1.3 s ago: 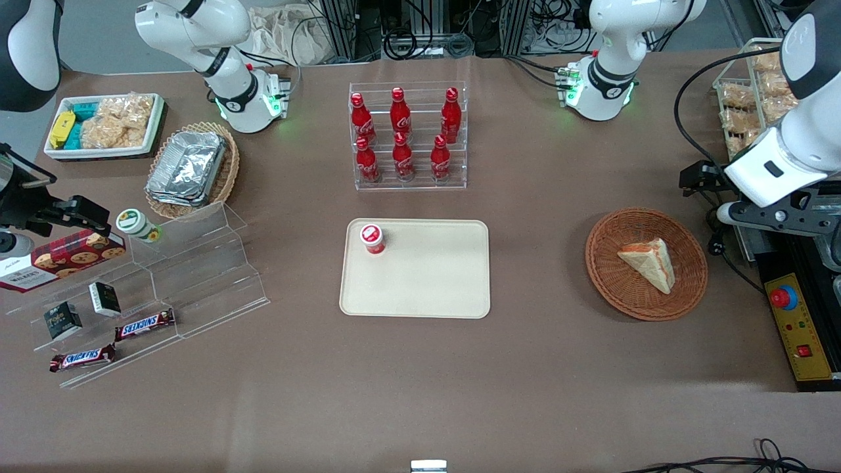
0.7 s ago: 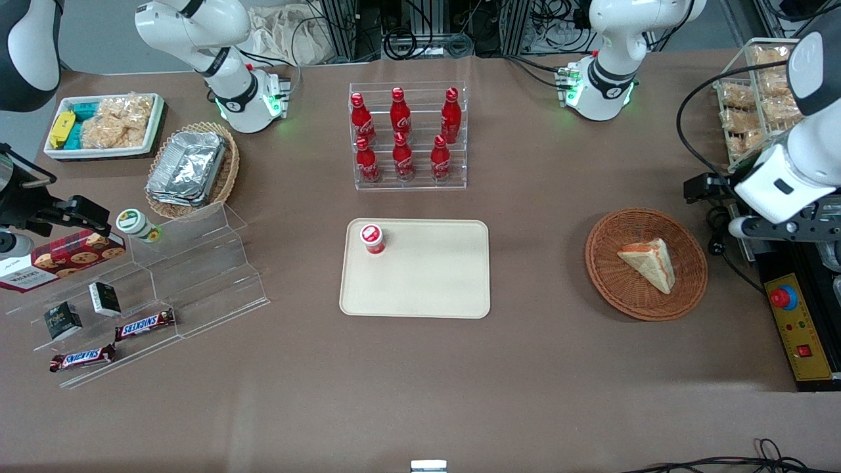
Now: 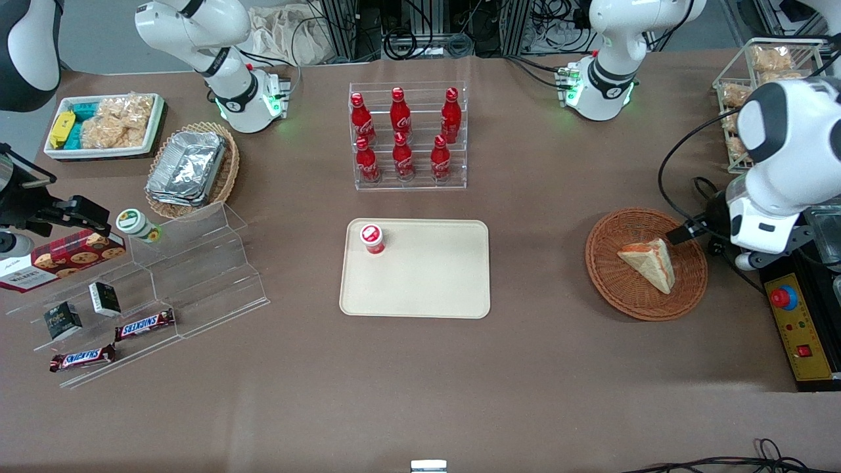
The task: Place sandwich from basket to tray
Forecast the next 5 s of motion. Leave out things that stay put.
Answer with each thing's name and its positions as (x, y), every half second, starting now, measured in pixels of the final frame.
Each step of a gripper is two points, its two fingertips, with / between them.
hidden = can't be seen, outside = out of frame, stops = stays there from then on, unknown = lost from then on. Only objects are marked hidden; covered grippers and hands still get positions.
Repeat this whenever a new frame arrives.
triangular sandwich: (650, 263) (650, 263) (650, 263) (650, 263) (653, 264) (646, 266) (578, 262) hidden hidden hidden hidden
gripper: (673, 244)/(708, 225) (655, 260)/(677, 235) (653, 274)/(671, 247) (656, 272)/(672, 245) (652, 272)/(663, 254) (665, 270)/(670, 263) (594, 258)/(602, 255) (489, 271)/(497, 271) (466, 265)/(473, 266) (456, 266)/(476, 266) (466, 263)/(504, 262)

